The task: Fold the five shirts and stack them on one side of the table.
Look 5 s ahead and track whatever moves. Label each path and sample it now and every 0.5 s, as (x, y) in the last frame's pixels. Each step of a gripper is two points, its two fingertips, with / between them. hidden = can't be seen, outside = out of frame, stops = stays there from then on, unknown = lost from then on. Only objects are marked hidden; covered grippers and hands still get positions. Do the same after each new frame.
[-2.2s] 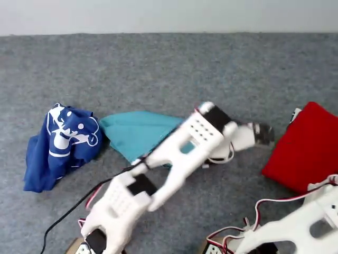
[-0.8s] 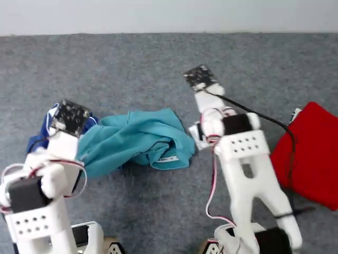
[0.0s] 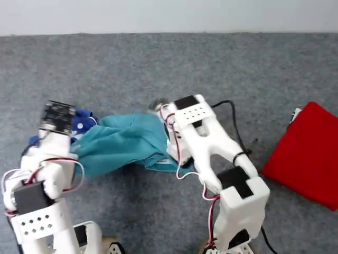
teal T-shirt: (129, 143) (128, 144) (129, 144) (130, 143) (134, 128) (141, 103) (182, 103) (191, 101) (192, 115) (193, 139) (192, 149)
left gripper: (60, 161)/(64, 162) (55, 158)/(59, 158) (56, 158)/(60, 158) (56, 158)/(60, 158) (55, 129)/(61, 130) (54, 80)/(63, 83) (57, 50)/(68, 54) (37, 57)/(51, 61) (33, 77)/(48, 80) (66, 102)/(76, 105) (63, 103)/(73, 106)
right gripper: (178, 158)/(186, 152) (173, 130)/(182, 125) (167, 122)/(173, 119) (172, 116)/(177, 114) (188, 89)/(194, 86) (211, 48)/(221, 43) (297, 20)/(312, 13) (329, 12)/(333, 13) (337, 34)/(337, 34) (313, 53)/(318, 51) (312, 82)/(318, 80)

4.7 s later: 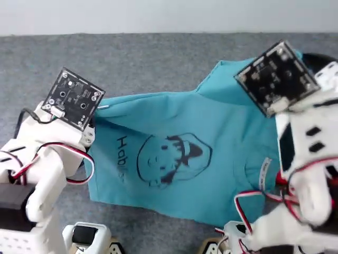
teal T-shirt: (193, 148) (191, 150) (190, 148) (190, 143) (182, 140) (180, 127) (180, 135) (180, 143) (180, 153) (181, 158) (181, 159)
left gripper: (84, 113)/(91, 115) (48, 96)/(61, 100) (40, 87)/(55, 92) (63, 86)/(76, 91) (110, 77)/(116, 80) (117, 56)/(123, 58) (116, 75)/(121, 78) (115, 95)/(119, 98) (112, 117)/(116, 120) (111, 138)/(116, 141) (109, 148)/(115, 151)
right gripper: (296, 59)/(305, 56) (323, 98)/(327, 97) (333, 98)/(337, 96) (321, 52)/(335, 47) (259, 52)/(266, 48) (252, 30)/(259, 25) (249, 56)/(256, 51) (247, 82)/(253, 78) (246, 115)/(251, 112) (245, 144)/(250, 141) (245, 162)/(251, 159)

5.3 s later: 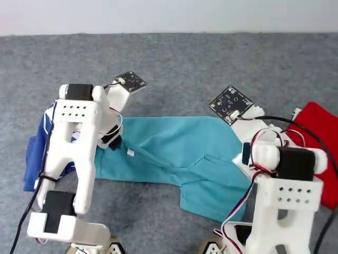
blue printed T-shirt: (61, 146) (61, 146) (56, 145) (45, 145) (34, 145) (29, 145) stops
left gripper: (106, 147)/(114, 150) (91, 148)/(107, 154) (80, 147)/(98, 155) (75, 143)/(88, 148) (70, 138)/(77, 142) (89, 155)/(103, 161) (102, 167)/(117, 173) (100, 165)/(107, 168) (107, 167)/(111, 169) (120, 155)/(130, 161) (79, 142)/(86, 144)
right gripper: (247, 169)/(253, 165) (247, 168)/(257, 161) (246, 166)/(260, 158) (246, 166)/(259, 157) (246, 165)/(259, 156) (241, 165)/(255, 158) (238, 166)/(252, 159) (238, 166)/(252, 159) (240, 164)/(255, 158) (241, 170)/(255, 165) (224, 179)/(238, 173)

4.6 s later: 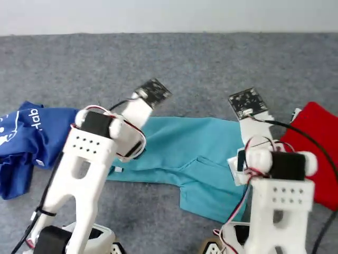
left gripper: (123, 152)/(135, 159) (68, 139)/(74, 141) (59, 142)/(65, 144) (58, 142)/(64, 144) (58, 142)/(64, 144) (58, 142)/(64, 144) (59, 143)/(65, 144) (90, 156)/(99, 159) (106, 176)/(114, 180) (101, 178)/(106, 182) (119, 177)/(125, 181)
right gripper: (241, 172)/(255, 167) (220, 180)/(233, 174) (212, 187)/(224, 181) (211, 188)/(219, 184) (217, 195)/(224, 192) (224, 204)/(230, 201) (226, 199)/(234, 195) (234, 171)/(243, 167) (236, 156)/(243, 153) (252, 156)/(258, 153) (256, 156)/(263, 153)

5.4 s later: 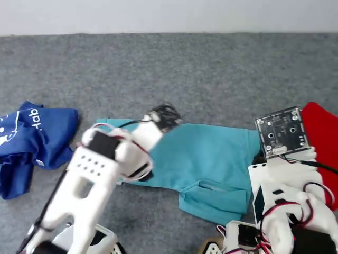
teal T-shirt: (178, 163) (178, 163) (178, 163) (178, 163) (178, 163) (178, 163) (178, 163) (178, 163) (178, 161) (177, 158) (175, 154)
left gripper: (138, 176)/(145, 180) (178, 156)/(187, 164) (195, 187)/(201, 199) (203, 179)/(208, 188) (208, 175)/(214, 183) (207, 191)/(212, 201) (206, 206)/(209, 218) (203, 215)/(206, 226) (204, 207)/(206, 212) (205, 194)/(208, 198) (197, 167)/(201, 172)

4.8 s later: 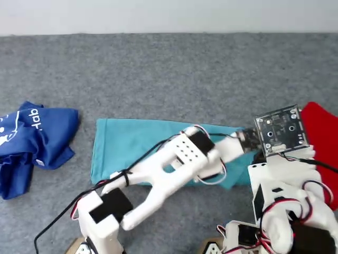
teal T-shirt: (175, 154) (175, 153) (175, 153) (175, 153) (175, 153) (175, 153) (175, 153) (174, 152) (173, 150) (183, 150) (201, 150)
left gripper: (199, 175)/(203, 180) (194, 155)/(199, 161) (188, 150)/(194, 156) (181, 161)/(186, 166) (161, 146)/(168, 150) (91, 135)/(113, 140) (83, 145)/(106, 151) (96, 146)/(105, 150) (99, 135)/(104, 138) (145, 138)/(150, 141) (192, 147)/(197, 152)

